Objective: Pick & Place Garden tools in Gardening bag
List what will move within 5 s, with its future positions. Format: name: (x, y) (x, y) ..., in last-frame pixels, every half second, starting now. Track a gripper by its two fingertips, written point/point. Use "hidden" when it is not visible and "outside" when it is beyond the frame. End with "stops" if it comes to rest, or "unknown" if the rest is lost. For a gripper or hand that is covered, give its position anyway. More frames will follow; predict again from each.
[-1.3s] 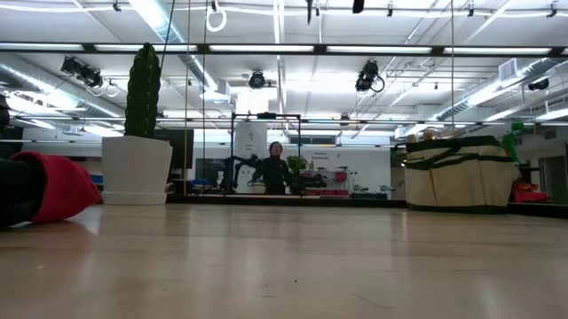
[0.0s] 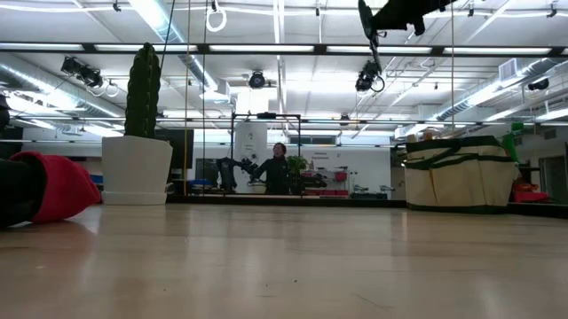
dark pruning shears: (370, 34) (389, 44) (408, 55) (427, 65) (428, 74) (429, 82) (425, 97) (424, 117) (423, 122) (424, 133) (424, 157)
robot's right gripper: (369, 23)/(370, 25) (377, 57)/(379, 59) (400, 60)/(403, 61) (425, 53)/(428, 54) (430, 57)/(432, 57) (427, 67)/(430, 68) (424, 84)/(427, 84) (421, 104)/(424, 104) (420, 110)/(422, 109) (421, 114)/(424, 113) (419, 117)/(426, 116)

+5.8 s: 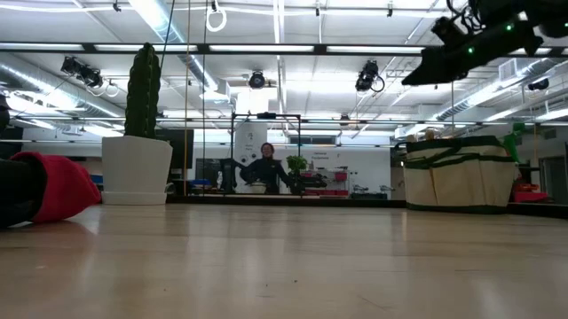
robot's right gripper: (402, 83)/(410, 84) (391, 55)/(398, 60) (389, 56)/(396, 61) (384, 66)/(391, 71) (383, 66)/(391, 71) (384, 68)/(393, 72) stops

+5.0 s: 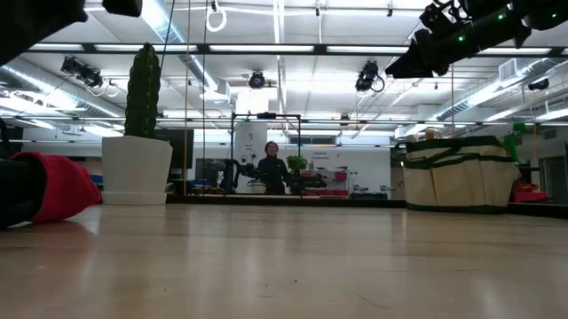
robot's left gripper: outside (13, 66)/outside (17, 65)/outside (27, 64)/outside outside outside outside outside outside outside outside

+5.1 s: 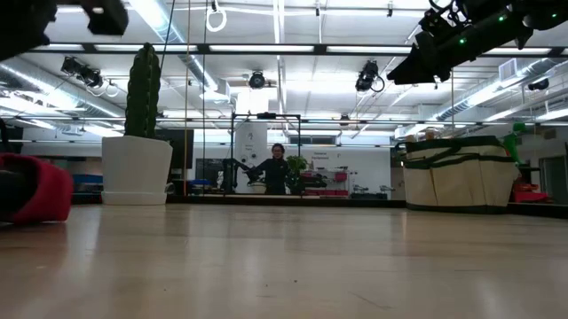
red and black glove: (32, 190) (46, 142) (98, 99) (194, 82) (268, 46) (300, 26) (308, 18) (316, 11) (319, 7) (314, 5) (312, 5)
robot's left gripper: outside outside (107, 55)/(107, 55) (208, 70)/(208, 70) (275, 5)/(275, 5) outside outside outside outside outside outside
robot's right gripper: (387, 77)/(394, 82) (387, 77)/(394, 82) (387, 77)/(394, 82) (387, 77)/(394, 82) (385, 71)/(390, 77) (381, 36)/(380, 48) outside/(377, 11) outside outside outside outside

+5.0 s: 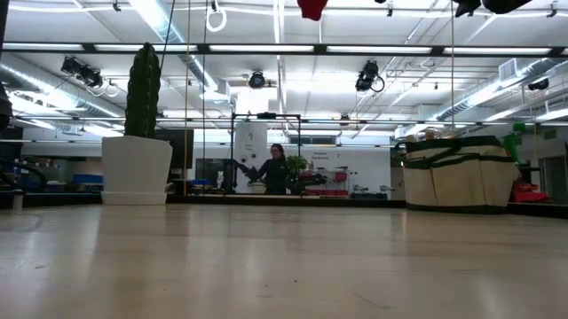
red and black glove: (312, 5) (311, 5) (311, 5) (312, 4) (313, 4) (318, 4) (318, 3) (319, 3) (325, 2) (340, 2) (357, 9)

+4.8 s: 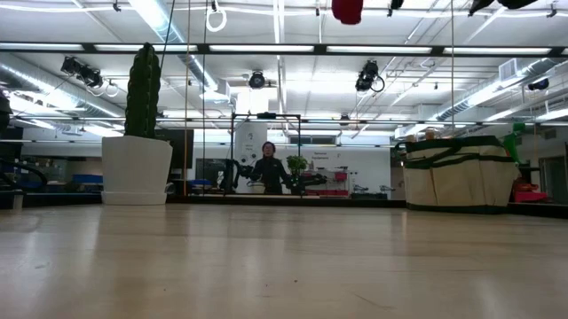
red and black glove: (350, 5) (368, 14) (392, 24) (418, 39) (435, 56) (451, 74) (442, 87) (442, 94) (436, 107) (434, 112) (433, 115)
robot's right gripper: outside outside (395, 6)/(396, 7) (425, 20)/(426, 20) (442, 31)/(442, 31) (449, 58)/(449, 58) (442, 69)/(443, 69) (449, 79)/(450, 79) (437, 91)/(438, 91) (434, 100)/(435, 100) (435, 103)/(436, 103)

